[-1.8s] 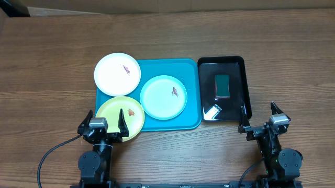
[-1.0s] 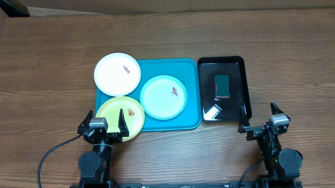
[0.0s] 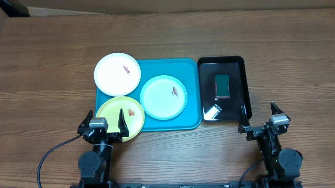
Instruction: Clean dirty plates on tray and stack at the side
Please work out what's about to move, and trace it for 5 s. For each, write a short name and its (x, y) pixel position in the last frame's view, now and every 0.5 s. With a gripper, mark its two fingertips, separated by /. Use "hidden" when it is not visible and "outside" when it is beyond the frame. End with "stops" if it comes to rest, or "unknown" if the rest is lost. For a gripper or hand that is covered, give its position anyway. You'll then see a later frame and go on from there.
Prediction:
robot's left gripper: (93, 112)/(121, 110) (93, 112)/(121, 110) (93, 112)/(121, 110) (93, 112)/(121, 110) (96, 111)/(124, 111) (103, 116)/(132, 120) (110, 104)/(133, 101) (124, 112)/(130, 110) (131, 104)/(139, 102) (129, 97)/(138, 95) (131, 101)/(138, 99)
robot's right gripper: (242, 108)/(271, 103) (242, 108)/(271, 103) (242, 108)/(271, 103) (242, 108)/(271, 103) (242, 108)/(271, 103) (242, 108)/(271, 103) (242, 108)/(271, 103) (242, 108)/(271, 103) (240, 107)/(269, 101) (251, 90)/(285, 82) (238, 75)/(267, 75)

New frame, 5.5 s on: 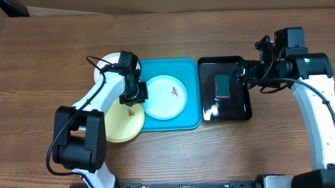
robot's right gripper: (233, 76)/(256, 78) (225, 77)/(245, 77) (225, 76)/(245, 75) (222, 84)/(241, 83) (215, 91)/(231, 90) (217, 91)/(231, 90) (218, 90)/(230, 89) (218, 90)/(229, 89) (218, 92)/(230, 91) (224, 93)/(225, 93) (227, 79)/(228, 79)

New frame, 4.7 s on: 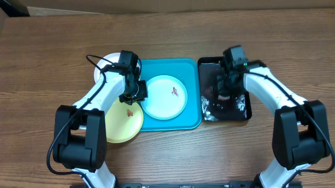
green sponge: (224, 87) (228, 79) (228, 79) (228, 80) (229, 80) (229, 80) (229, 80) (229, 80) (219, 80) (216, 77) (184, 73)
robot's right gripper: (225, 89)/(226, 89) (228, 79)/(229, 78) (229, 81)/(229, 81) (229, 82)/(229, 82) (229, 83)/(230, 83) (229, 83)/(230, 83) (230, 82)/(230, 82) (231, 83)/(231, 83) (218, 82)/(219, 82) (215, 79)/(215, 79) (184, 75)/(184, 74)

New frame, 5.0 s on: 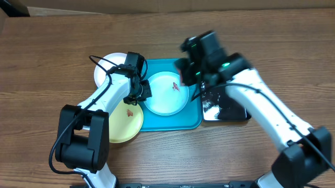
light blue plate: (166, 93) (166, 94) (165, 94) (165, 94) (165, 94) (165, 93) (165, 93) (166, 94) (168, 95) (167, 85) (168, 65)
green sponge: (184, 73) (175, 87) (177, 89) (177, 93) (171, 93) (203, 87) (220, 88) stops
robot's left gripper: (142, 100)/(142, 100) (142, 100)/(142, 100) (141, 100)/(142, 100) (141, 100)/(141, 100) (141, 100)/(141, 100) (141, 100)/(141, 100) (140, 100)/(142, 100) (137, 101)/(145, 99) (145, 101)/(145, 101) (143, 91)/(143, 91) (143, 68)/(143, 68)
robot's right gripper: (184, 75)/(184, 74) (181, 82)/(182, 82) (184, 86)/(184, 86) (176, 94)/(176, 94) (167, 102)/(168, 101) (208, 85)/(209, 85) (219, 94)/(224, 93) (214, 85)/(231, 84) (229, 76)/(245, 78) (252, 72)/(261, 76) (261, 68)/(273, 74)

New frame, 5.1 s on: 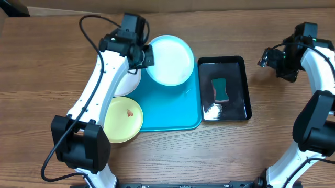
light blue plate: (169, 61) (200, 72) (218, 75) (233, 75) (237, 73) (230, 73) (177, 62) (97, 60) (48, 80) (54, 89) (57, 92)
robot's left gripper: (145, 64)/(145, 64) (177, 67)/(177, 67) (196, 68)/(197, 68) (216, 66)/(216, 66) (224, 65)/(224, 65) (217, 66)/(218, 66) (158, 57)/(158, 57) (71, 72)/(71, 72) (30, 104)/(30, 104) (35, 114)/(40, 98) (38, 91)/(46, 71)

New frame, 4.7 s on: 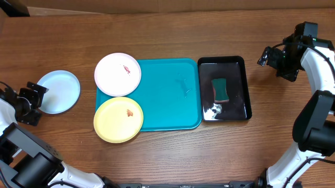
pale pink plate: (117, 74) (117, 74) (117, 74) (117, 74) (117, 74) (117, 74) (117, 74) (117, 74) (126, 72) (135, 71) (138, 71)
robot's left gripper: (40, 114)/(47, 91) (60, 74)/(72, 59) (122, 86)/(122, 86) (139, 91)/(140, 91) (117, 83)/(127, 79) (90, 79)/(105, 71) (94, 86)/(109, 79) (93, 85)/(99, 82) (97, 83)/(97, 83) (123, 82)/(123, 82) (141, 87)/(142, 86)

